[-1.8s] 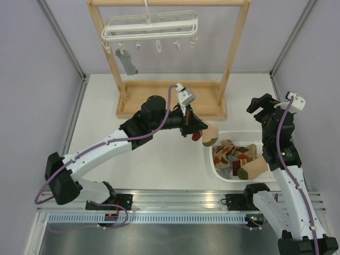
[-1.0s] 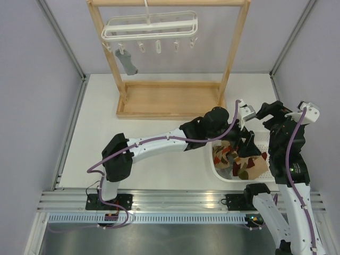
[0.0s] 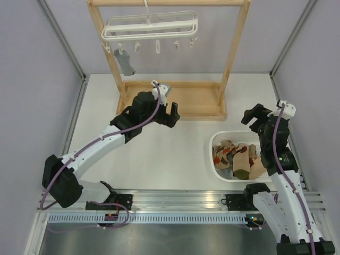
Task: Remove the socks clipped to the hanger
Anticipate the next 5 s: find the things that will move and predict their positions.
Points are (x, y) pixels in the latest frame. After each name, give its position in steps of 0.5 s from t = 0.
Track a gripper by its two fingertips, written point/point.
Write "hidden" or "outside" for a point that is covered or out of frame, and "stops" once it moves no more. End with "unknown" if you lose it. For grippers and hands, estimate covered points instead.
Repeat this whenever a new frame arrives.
grey sock: (124, 62) (126, 62) (123, 62) (121, 63) (117, 63) (118, 69) (128, 78) (135, 82) (137, 84) (137, 83) (137, 93)
robot's left gripper: (163, 109)/(179, 117) (126, 90)/(145, 88) (117, 76)/(136, 72) (124, 70)/(130, 69) (121, 70)/(121, 70) (122, 75)/(122, 75) (132, 89)/(132, 89) (141, 93)/(141, 93) (143, 94)/(143, 94) stops
robot's right gripper: (247, 111)/(264, 119) (243, 110)/(259, 117) (238, 112)/(253, 117) (236, 111)/(251, 117) (233, 113)/(248, 118) (225, 114)/(239, 117) (174, 87)/(188, 84) (140, 69)/(153, 65) (127, 61)/(138, 55) (129, 57)/(134, 54) (132, 55)/(132, 55)

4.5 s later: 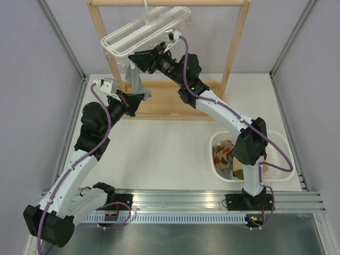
grey sock: (137, 83) (137, 94) (137, 94) (137, 95) (149, 101) (191, 119) (236, 140) (261, 154) (257, 158) stops
robot's left gripper: (143, 94)/(143, 94) (144, 95)/(144, 95) (143, 94)/(143, 94) (142, 95)/(142, 95) (151, 101)/(151, 101) (194, 128)/(194, 128) (251, 158)/(251, 158) (259, 156)/(262, 166) (238, 142)/(248, 158) (160, 121)/(178, 126) (106, 115)/(127, 113)
robot's right gripper: (129, 56)/(133, 54) (132, 55)/(132, 55) (133, 66)/(136, 64) (151, 81)/(157, 77) (192, 103)/(201, 102) (235, 100)/(245, 104) (258, 101)/(269, 107) (272, 100)/(286, 108) (272, 104)/(285, 111) (258, 116)/(271, 123) (255, 118)/(267, 124)

